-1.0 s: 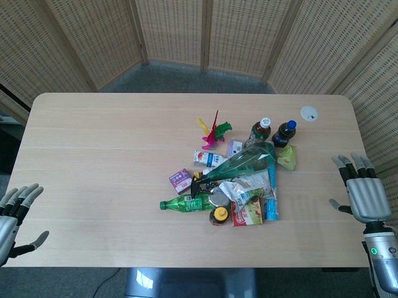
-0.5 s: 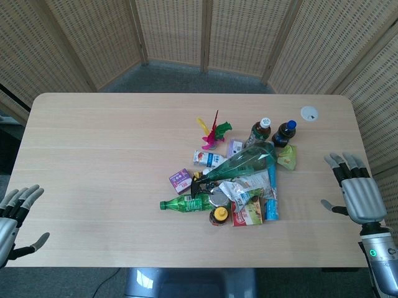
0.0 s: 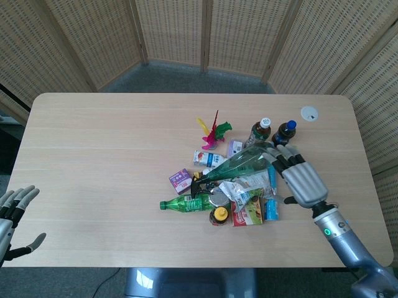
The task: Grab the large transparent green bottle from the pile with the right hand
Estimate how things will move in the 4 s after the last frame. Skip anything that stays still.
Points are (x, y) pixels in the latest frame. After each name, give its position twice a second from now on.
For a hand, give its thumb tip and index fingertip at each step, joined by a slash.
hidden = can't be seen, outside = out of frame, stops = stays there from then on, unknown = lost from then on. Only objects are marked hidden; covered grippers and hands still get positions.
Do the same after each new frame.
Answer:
large transparent green spray bottle: (239, 166) (239, 166) (239, 166) (239, 166) (243, 166) (261, 170) (269, 173) (273, 164) (272, 156)
crumpled white snack bag: (248, 189) (248, 189) (248, 189) (248, 189) (253, 191) (266, 196) (266, 199) stops
right hand: (275, 197)/(263, 155) (241, 200)/(224, 163) (228, 197)/(210, 162) (222, 192)/(203, 159) (223, 187)/(205, 158) (237, 183)/(229, 161) (246, 182)/(238, 162) (249, 175)/(239, 155) (248, 170)/(237, 150)

